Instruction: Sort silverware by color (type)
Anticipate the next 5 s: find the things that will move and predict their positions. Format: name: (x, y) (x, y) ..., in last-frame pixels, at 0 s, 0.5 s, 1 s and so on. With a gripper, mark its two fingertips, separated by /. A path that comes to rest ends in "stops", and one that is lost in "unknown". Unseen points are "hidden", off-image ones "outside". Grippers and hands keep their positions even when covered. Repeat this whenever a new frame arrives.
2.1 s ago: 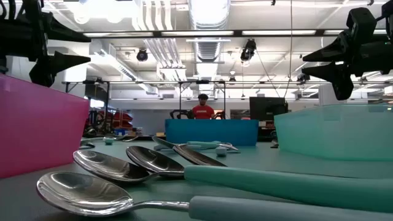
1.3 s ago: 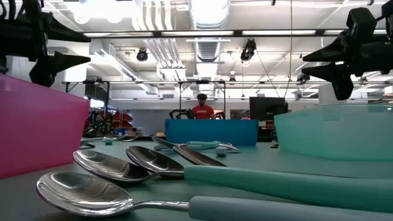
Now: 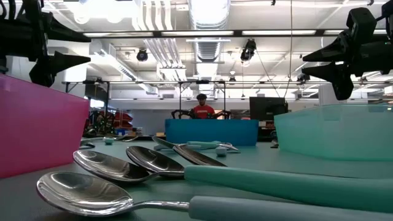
robot's right gripper: (301, 72)/(301, 81) (301, 72)/(301, 81) (301, 72)/(301, 81) (301, 72)/(301, 80) (300, 78)/(302, 86) (315, 95)/(323, 99) (315, 108)/(325, 110) (297, 109)/(307, 111) (301, 131)/(316, 132) (299, 135)/(313, 136) (295, 143)/(307, 142)

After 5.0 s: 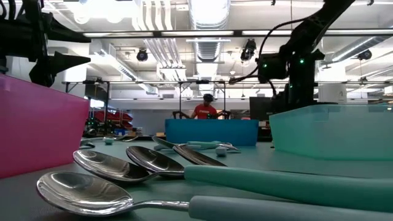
green-handled spoon: hidden hidden hidden hidden (307, 90) (350, 95) hidden hidden hidden hidden hidden
robot's right gripper: (295, 143)/(307, 142) (296, 142)/(308, 141) (301, 146)/(305, 145) (293, 121)/(295, 121) (303, 87)/(305, 88) (368, 98)/(368, 99) outside outside outside outside outside

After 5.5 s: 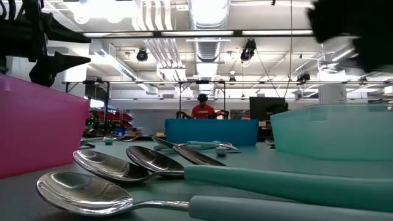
blue-gray-handled utensil: (353, 65) (288, 87) (222, 108) hidden hidden hidden hidden hidden hidden hidden hidden
robot's right gripper: (358, 74)/(358, 74) (223, 61)/(223, 61) (216, 91)/(216, 91) (226, 85)/(231, 85) (277, 79)/(279, 83) outside outside outside outside outside outside

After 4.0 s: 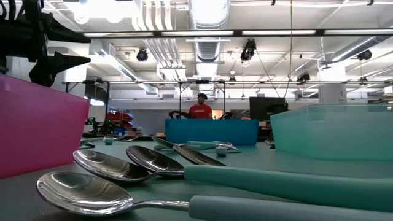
all-metal spoon: hidden hidden hidden hidden hidden (382, 118) (356, 91) (322, 67) (267, 55) (232, 39) (212, 29)
robot's left gripper: (90, 57)/(90, 41) (90, 57)/(90, 41) (90, 57)/(90, 41) (90, 57)/(90, 41) (90, 57)/(90, 41) (90, 57)/(90, 41) (91, 52)/(89, 34) (88, 4)/outside (121, 20)/outside (161, 35)/(166, 20) (186, 30)/(197, 19)
robot's right gripper: outside outside outside outside outside outside outside (300, 62)/(300, 62) (250, 54)/(250, 54) (211, 14)/(211, 14) (195, 9)/(195, 9)

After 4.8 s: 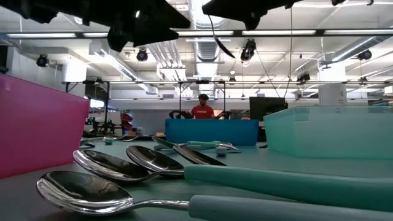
all-metal spoon: (214, 29) (209, 27) (205, 25) (201, 23) (177, 23) (68, 19) (40, 41) hidden hidden hidden hidden
robot's left gripper: (180, 34)/(190, 23) (189, 23)/(201, 12) (198, 18)/(206, 9) (206, 12)/(206, 12) (207, 22)/(207, 22) (156, 12)/(156, 12) outside outside outside outside outside
robot's right gripper: (201, 13)/(201, 13) (192, 8)/(192, 8) outside outside outside/(218, 11) (306, 24)/(300, 39) outside/(387, 30) outside outside outside outside

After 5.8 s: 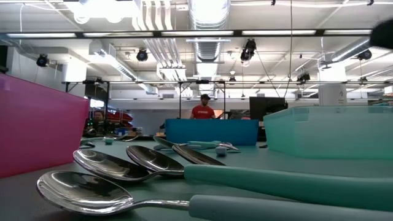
all-metal spoon: hidden (296, 24) (276, 43) (257, 63) (249, 73) (240, 75) (210, 65) (194, 53) (192, 53) (189, 53) (185, 56)
robot's left gripper: outside outside outside (140, 19)/(144, 21) (117, 61)/(121, 63) (131, 72)/(133, 71) (156, 46)/(159, 43) (176, 36)/(182, 33) (175, 35)/(182, 31) (179, 32)/(180, 32) (180, 31)/(180, 31)
robot's right gripper: outside (275, 16)/(275, 16) (248, 47)/(248, 47) (249, 67)/(249, 67) (249, 76)/(249, 76) (242, 78)/(242, 78) (205, 66)/(205, 66) (193, 56)/(193, 56) (187, 50)/(187, 50) (186, 48)/(186, 48) (189, 51)/(192, 52)

